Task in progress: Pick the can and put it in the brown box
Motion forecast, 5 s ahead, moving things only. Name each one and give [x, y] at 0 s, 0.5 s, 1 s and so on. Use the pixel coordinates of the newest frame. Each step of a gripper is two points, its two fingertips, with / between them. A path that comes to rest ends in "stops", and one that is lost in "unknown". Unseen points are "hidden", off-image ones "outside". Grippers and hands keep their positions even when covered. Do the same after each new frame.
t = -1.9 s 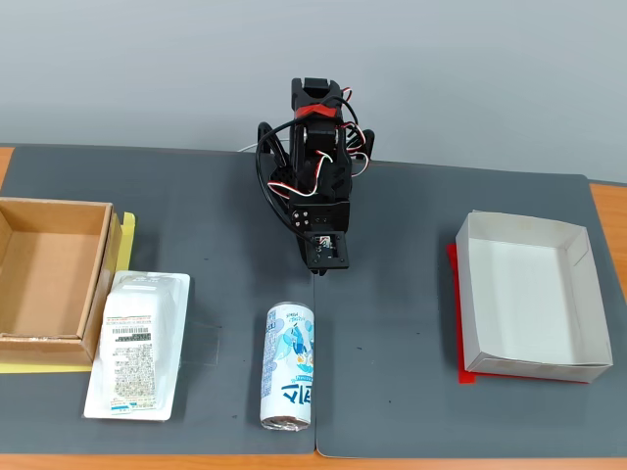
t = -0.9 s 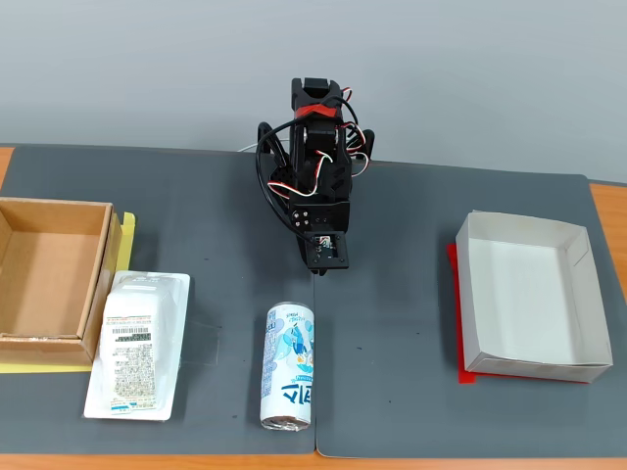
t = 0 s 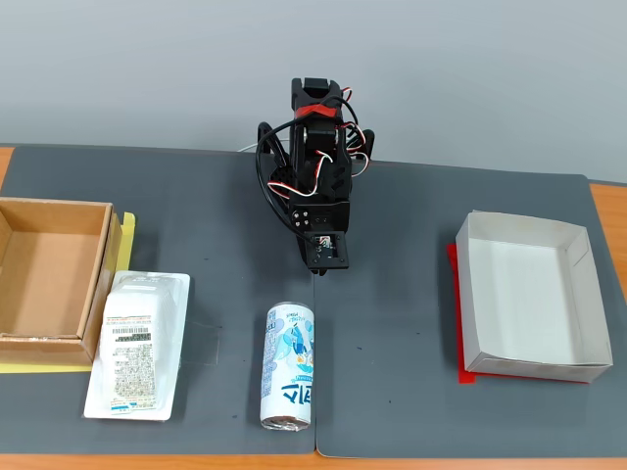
gripper: [318, 276]/[318, 276] [318, 276]/[318, 276] [318, 276]/[318, 276] [318, 276]/[318, 276] [318, 276]/[318, 276] [320, 275]/[319, 275] [325, 277]/[324, 277] [326, 298]/[325, 297] [325, 330]/[325, 330] [307, 345]/[254, 338] [314, 362]/[257, 357]

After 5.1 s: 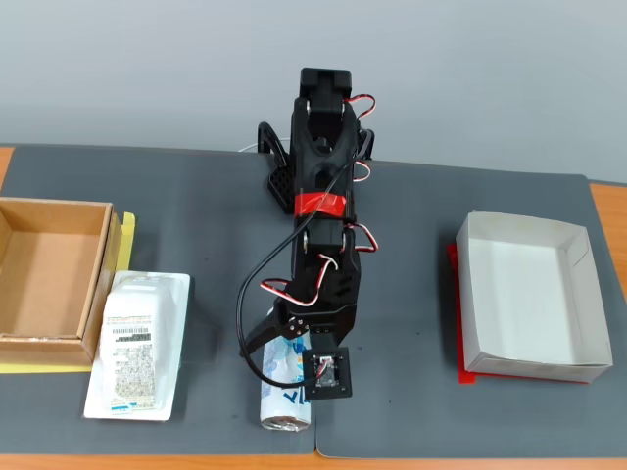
white and blue drink can: [288, 366] [288, 366] [288, 366] [291, 367] [293, 368] [257, 346] [145, 277] [34, 225] [10, 238] [8, 268] [31, 281]
gripper: [317, 363]/[261, 359] [326, 368]/[270, 366] [321, 371]/[268, 368] [312, 376]/[259, 372] [308, 378]/[285, 375] [297, 364]/[270, 364] [155, 292]/[127, 287] [28, 229]/[3, 213] [28, 243]/[4, 231] [38, 264]/outside [75, 251]/[44, 231]

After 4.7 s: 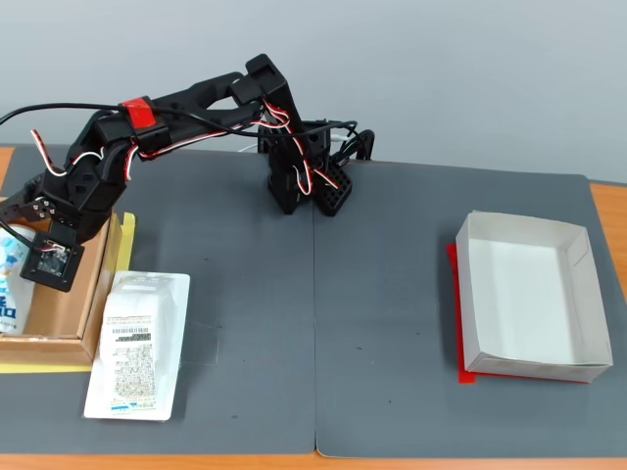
white and blue drink can: [7, 280] [47, 282] [56, 283] [54, 283] [59, 283] [60, 283] [51, 283] [58, 283] stops
gripper: [39, 264]/outside [106, 240]/[94, 232] [224, 227]/[224, 227] [319, 266]/[319, 266] [318, 282]/[317, 282] [324, 276]/[324, 276] stops

